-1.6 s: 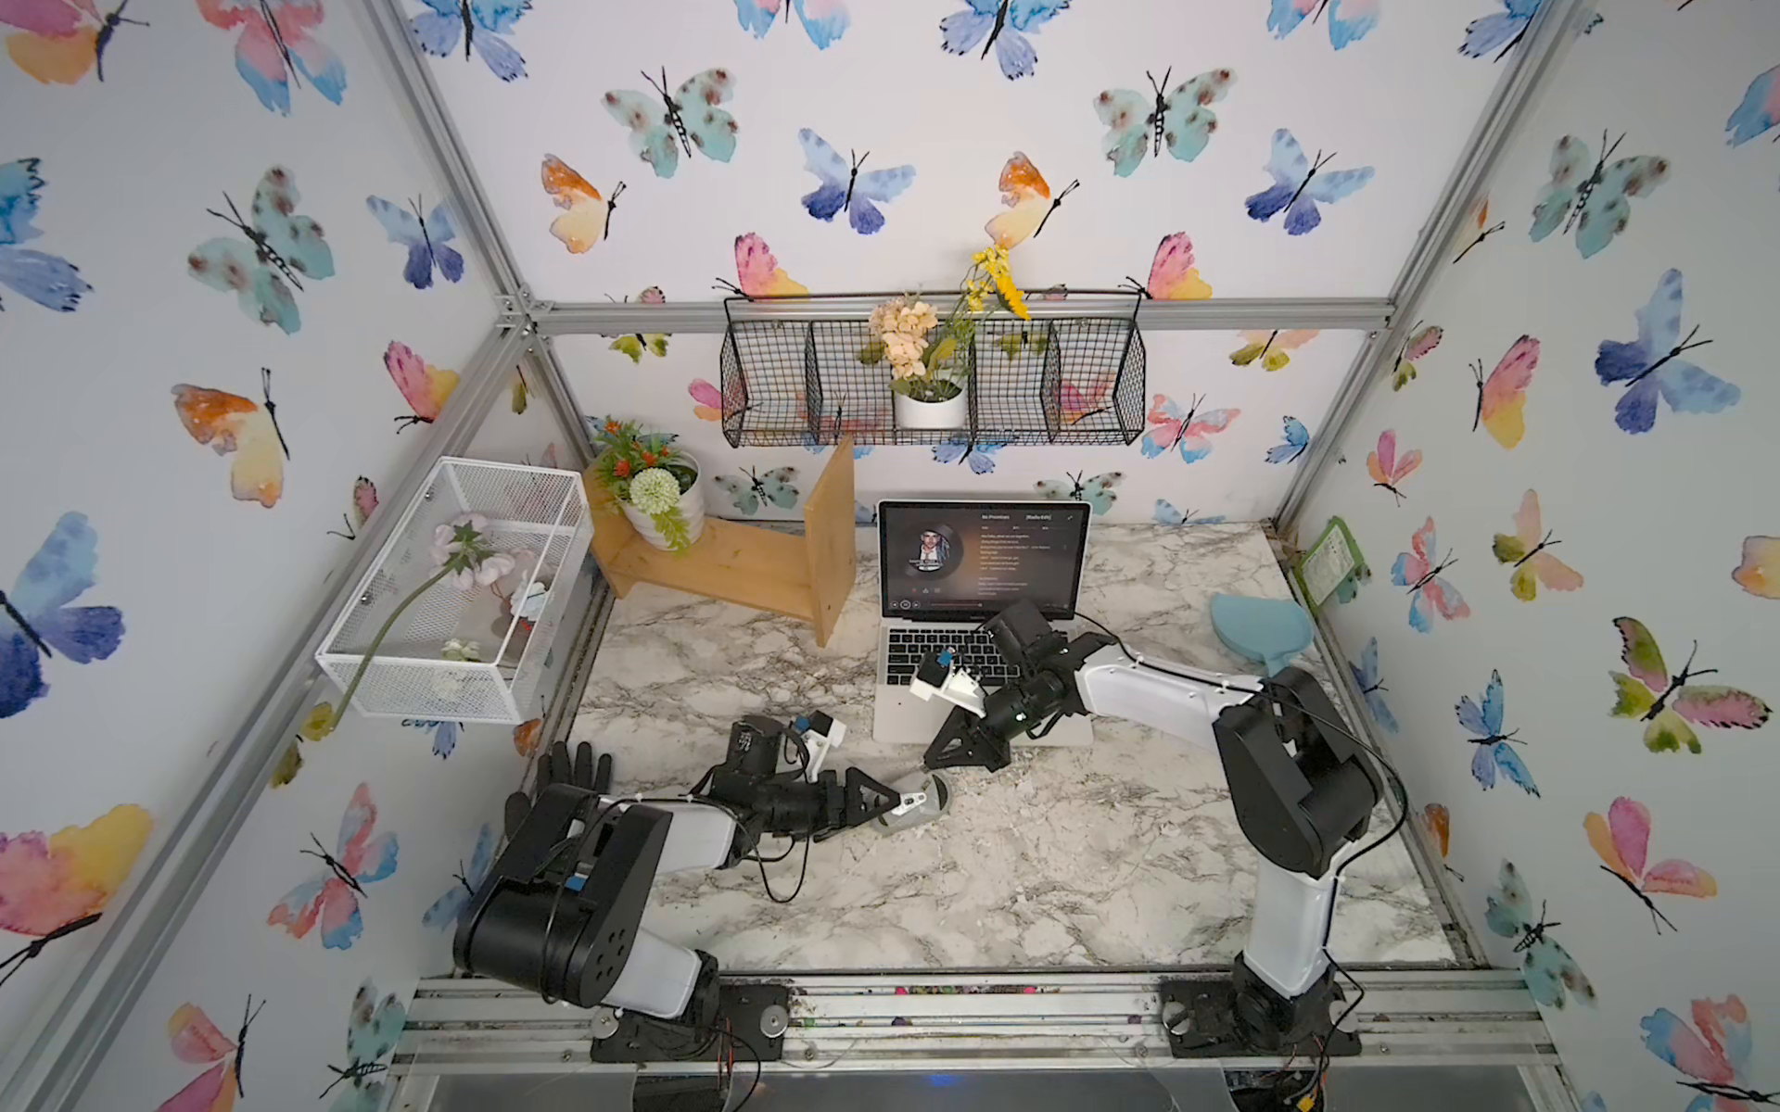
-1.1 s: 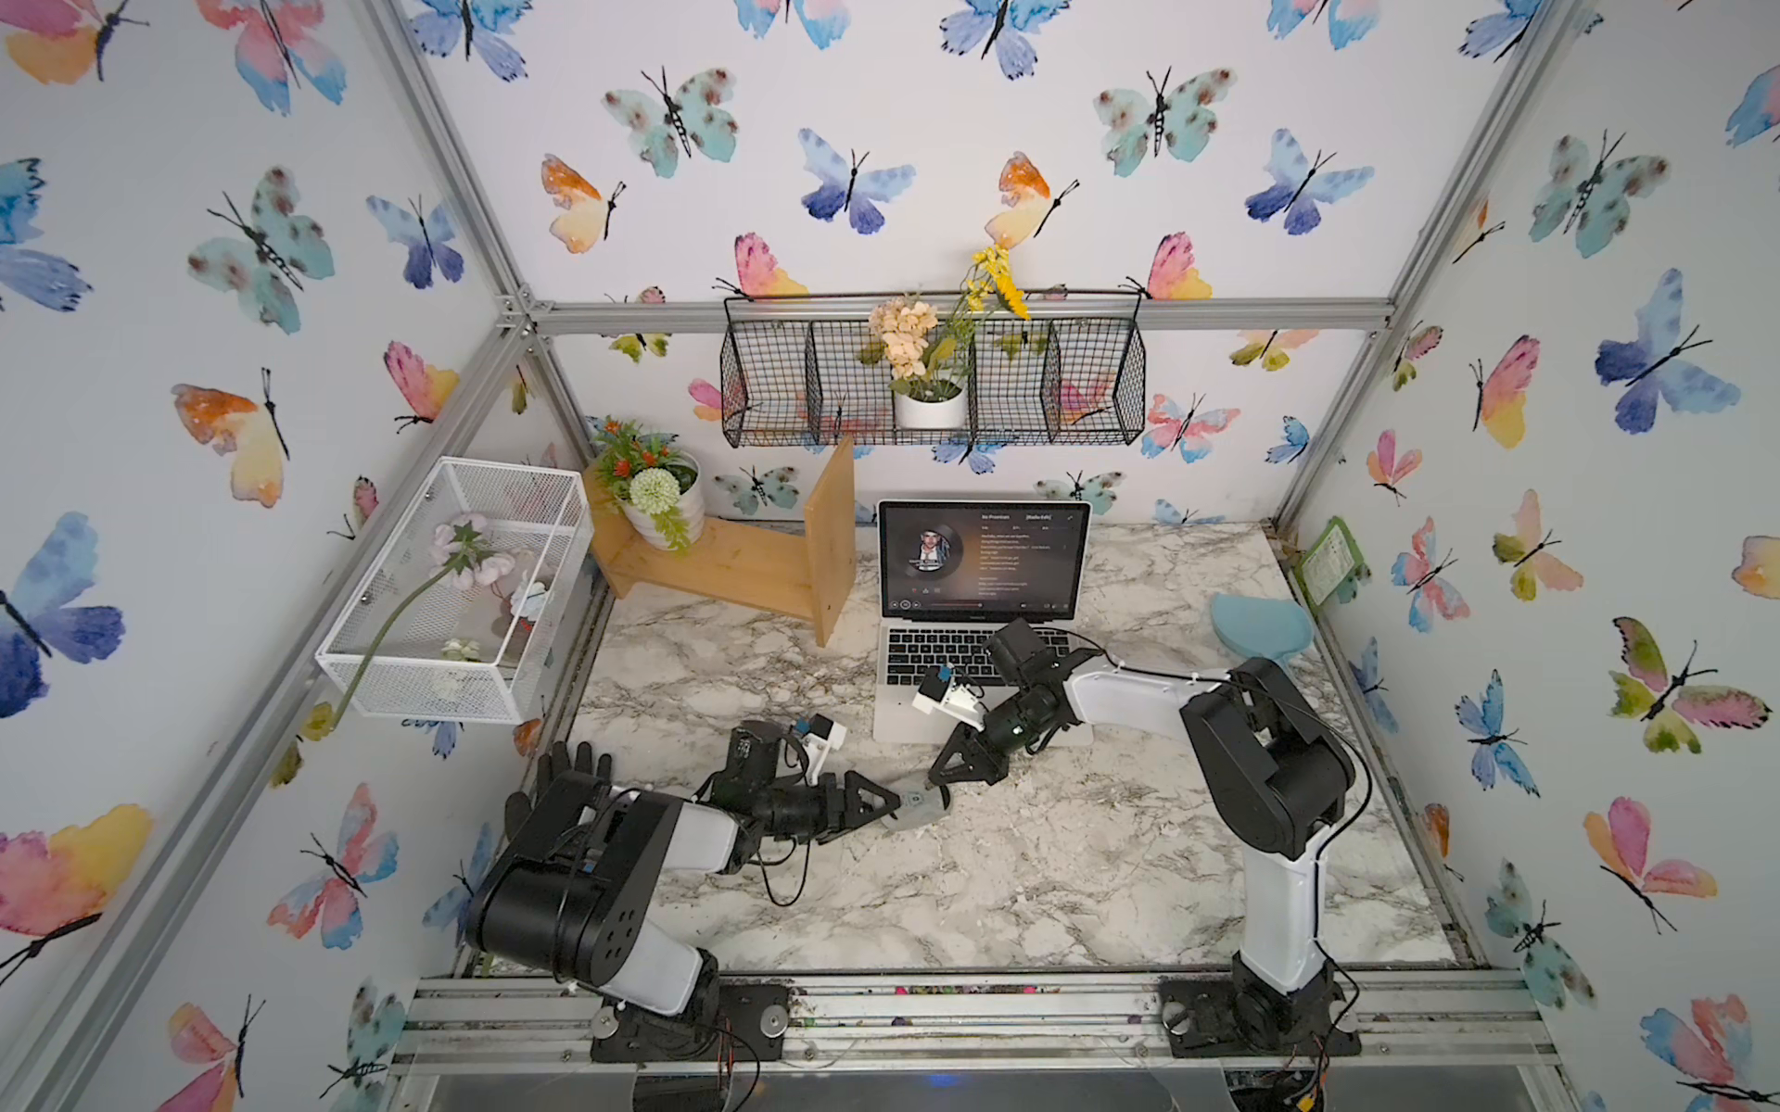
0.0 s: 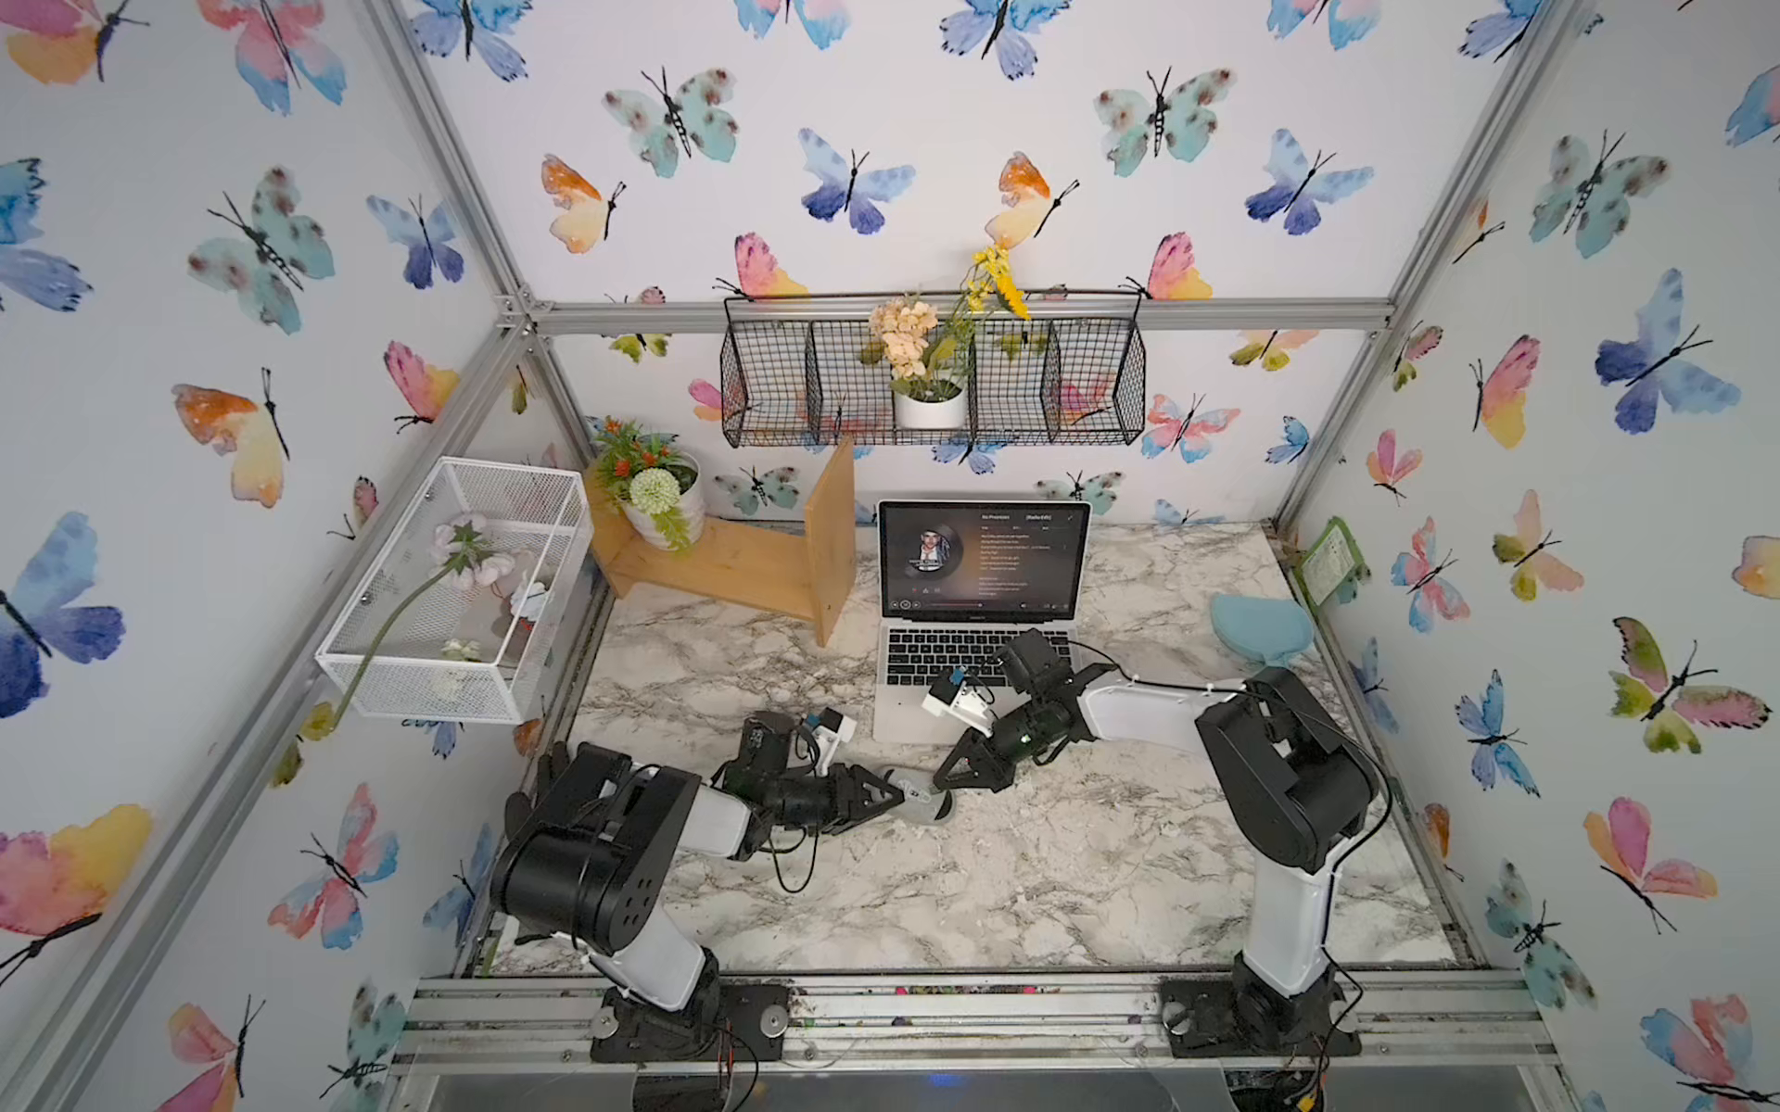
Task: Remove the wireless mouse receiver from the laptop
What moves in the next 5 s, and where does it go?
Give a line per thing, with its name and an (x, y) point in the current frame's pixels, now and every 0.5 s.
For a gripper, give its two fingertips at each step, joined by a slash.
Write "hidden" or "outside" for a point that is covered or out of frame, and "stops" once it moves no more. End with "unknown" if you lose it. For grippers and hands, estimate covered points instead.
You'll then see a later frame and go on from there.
grey wireless mouse: (918, 795) (919, 795) (920, 795) (922, 791) (926, 770) stops
robot's left gripper: (891, 806)/(904, 798) (896, 801)/(915, 790) (903, 814)/(916, 806) (905, 812)/(915, 806) (911, 773)/(922, 770) (914, 770)/(924, 767) (916, 780)/(925, 778) (916, 781)/(924, 778) (916, 781)/(924, 778) (918, 774)/(926, 771) (916, 767)/(923, 763)
robot's right gripper: (936, 784)/(937, 782) (934, 781)/(934, 778) (935, 783)/(936, 780) (940, 783)/(940, 780) (965, 747)/(965, 742) (964, 764)/(962, 758) (956, 767)/(953, 761) (959, 770)/(956, 764) (959, 767)/(957, 761) stops

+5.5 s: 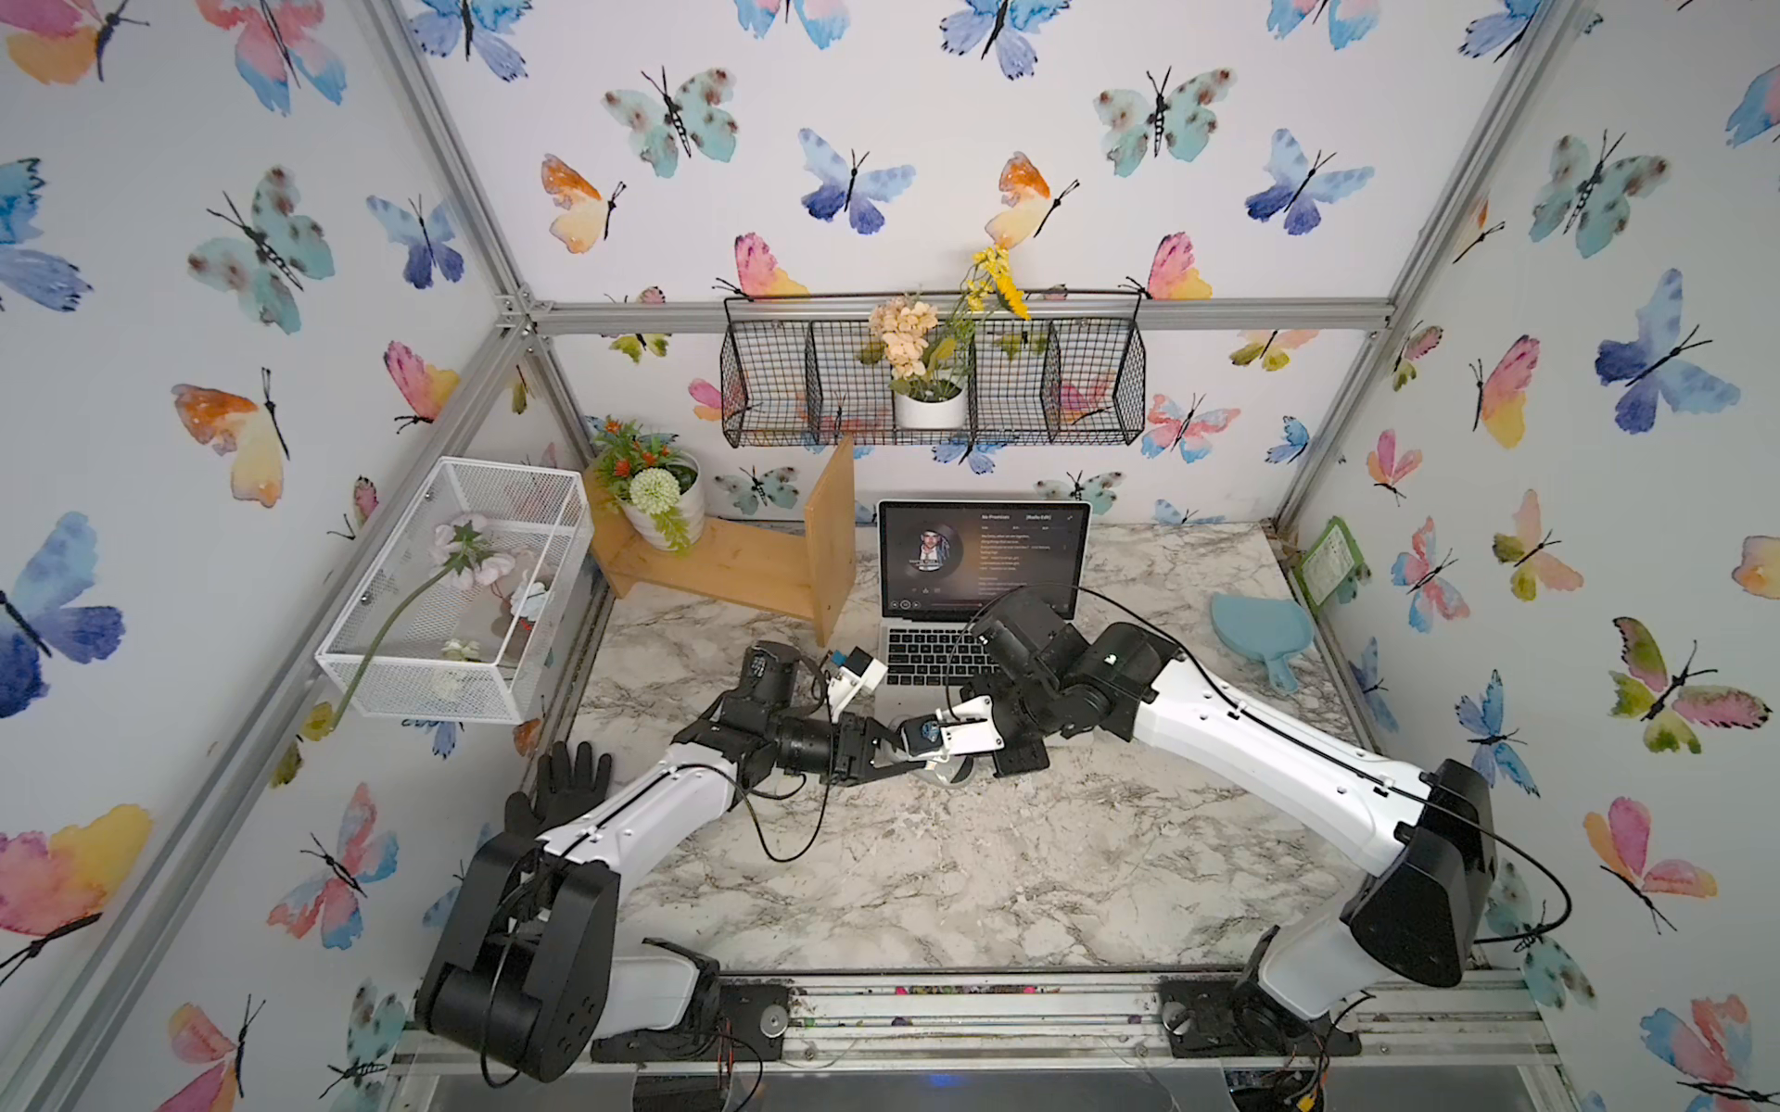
grey wireless mouse: (937, 756) (934, 748) (932, 742) (936, 726) (936, 699) (934, 681) stops
robot's left gripper: (916, 763)/(923, 759) (916, 755)/(923, 751) (917, 751)/(923, 747) (918, 739)/(922, 735) (916, 705)/(919, 699) stops
robot's right gripper: (963, 748)/(961, 741) (968, 748)/(965, 732) (973, 751)/(965, 711) (1009, 633)/(1040, 569) (1017, 629)/(1042, 646) (955, 636)/(975, 655) (949, 647)/(965, 662) (951, 655)/(966, 667) stops

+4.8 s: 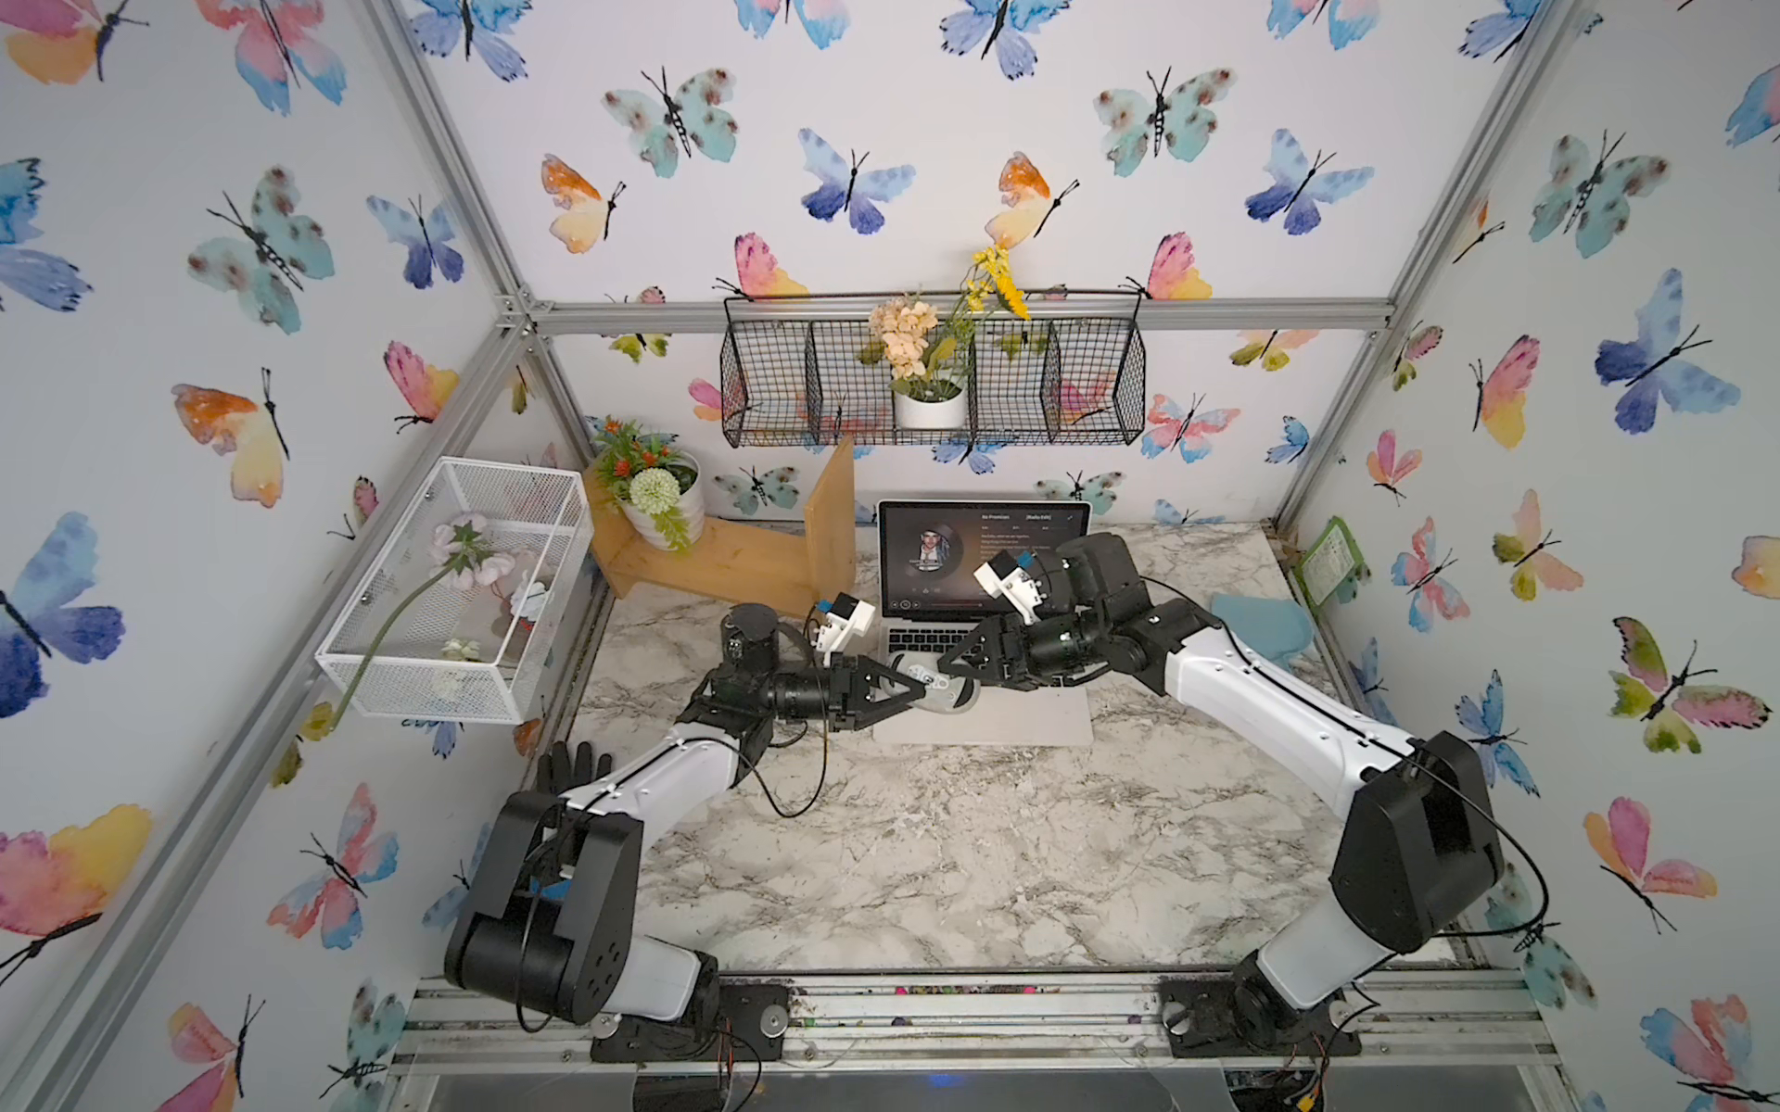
robot's right gripper: (942, 664)/(963, 671) (943, 662)/(968, 669) (967, 635)/(990, 644) (965, 661)/(989, 667) (954, 671)/(977, 676) (948, 682)/(970, 685) (949, 667)/(972, 672) (956, 660)/(979, 665) (964, 654)/(988, 660) (959, 658)/(984, 665) (950, 661)/(975, 667)

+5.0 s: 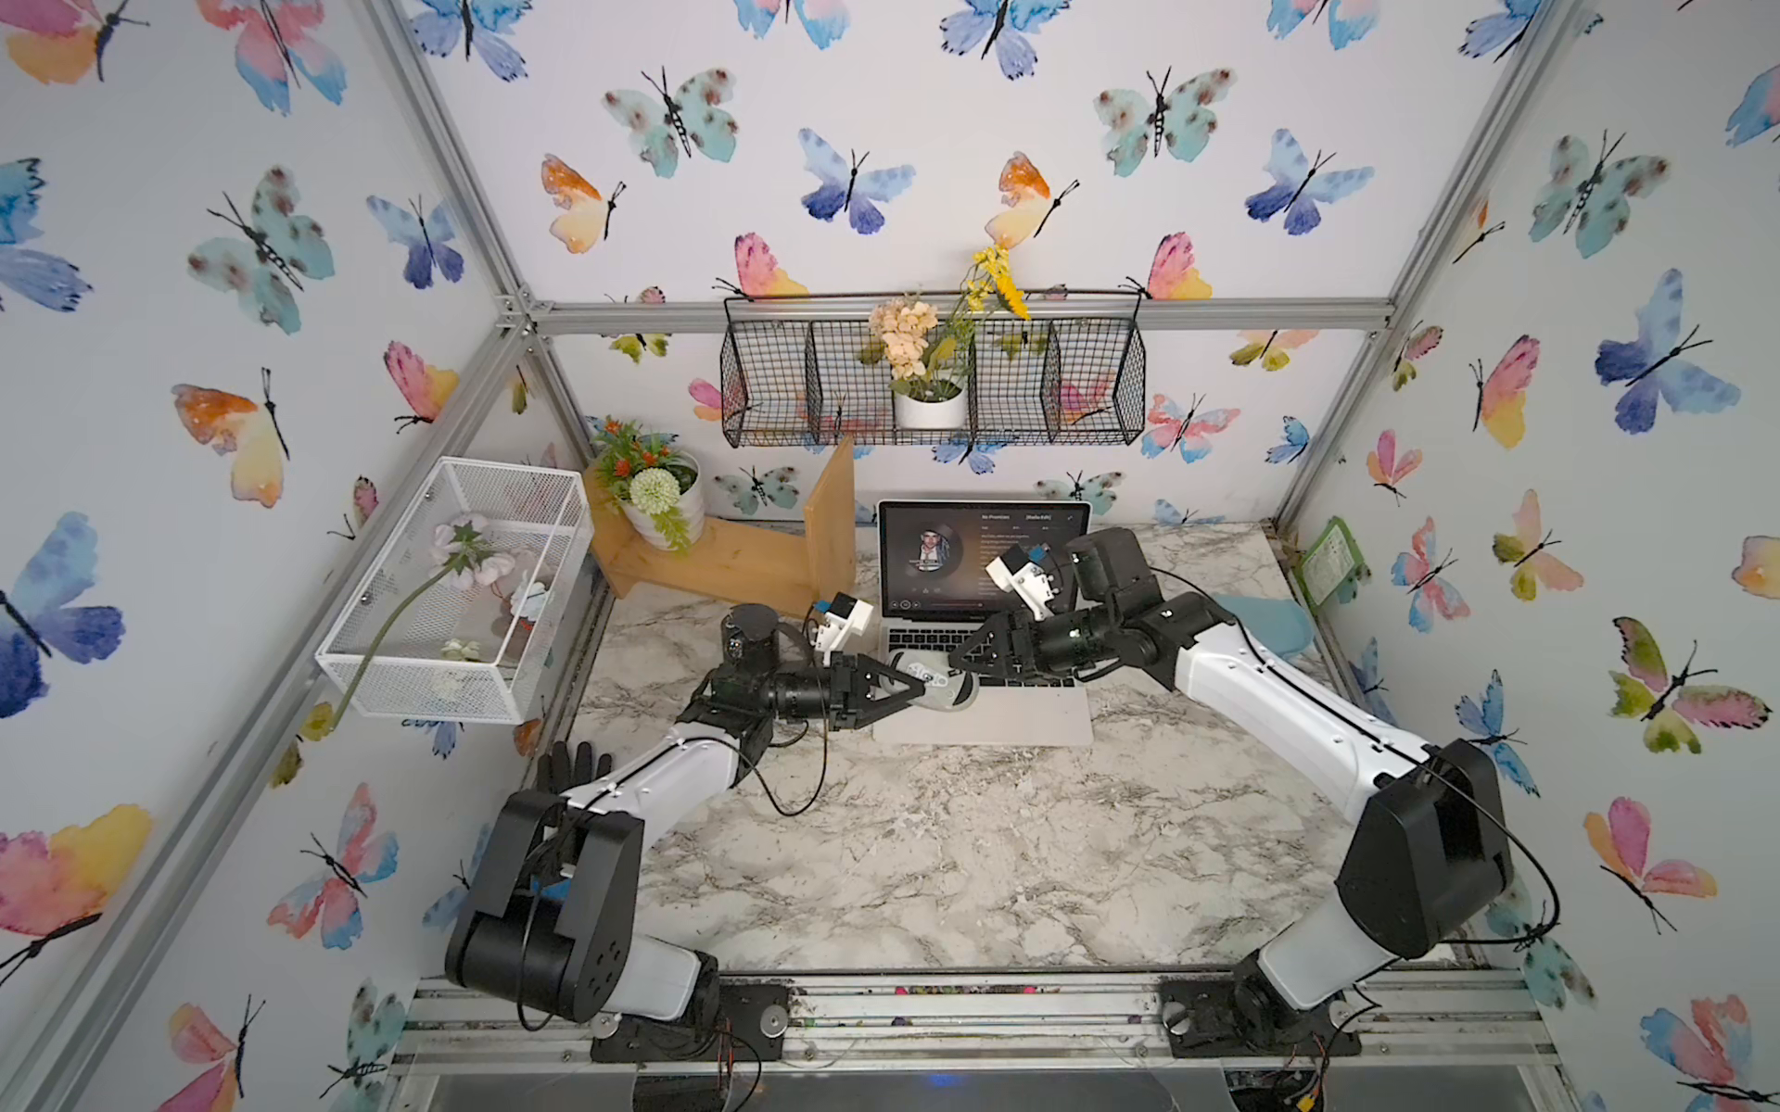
grey wireless mouse: (934, 678) (935, 674) (936, 669) (937, 664) (941, 661) (944, 660) (964, 651) hidden hidden hidden hidden
robot's left gripper: (918, 695)/(921, 687) (918, 694)/(921, 687) (916, 673)/(918, 674) (923, 674)/(924, 676) (925, 670)/(927, 672) (924, 662)/(928, 665) (890, 644)/(908, 649) (816, 660)/(856, 664) (793, 687)/(839, 698) (771, 677)/(822, 683) (763, 675)/(817, 678)
robot's right gripper: (950, 661)/(975, 667) (948, 657)/(976, 662) (960, 657)/(974, 648) (960, 665)/(968, 657) (961, 661)/(965, 657) (962, 661)/(967, 657) (980, 648)/(989, 645) (1113, 660)/(1137, 653) (1134, 667)/(1146, 650) (1103, 707)/(1117, 678) (1086, 721)/(1112, 680)

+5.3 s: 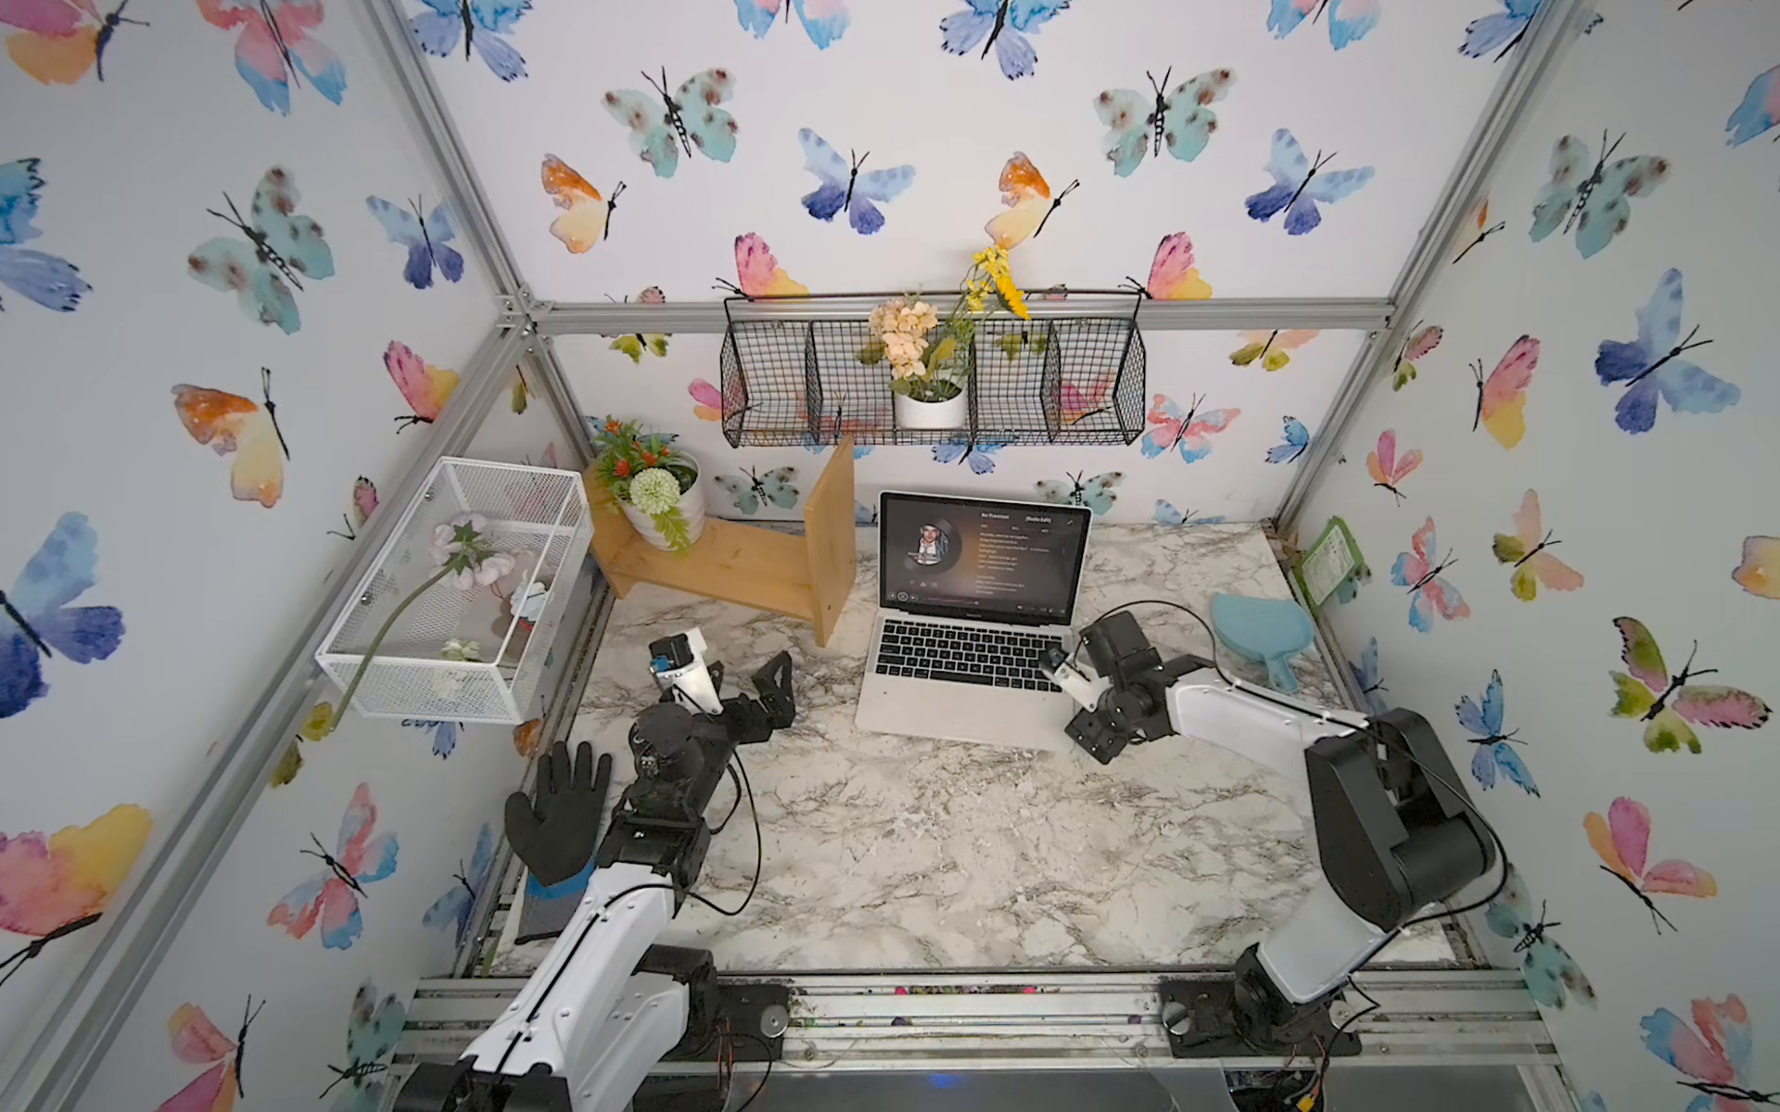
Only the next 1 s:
robot's left gripper: (720, 666)/(784, 656) (684, 719)/(757, 712) (681, 680)/(752, 675)
robot's right gripper: (1089, 734)/(1123, 693) (1164, 715)/(1224, 711) (1162, 695)/(1221, 694)

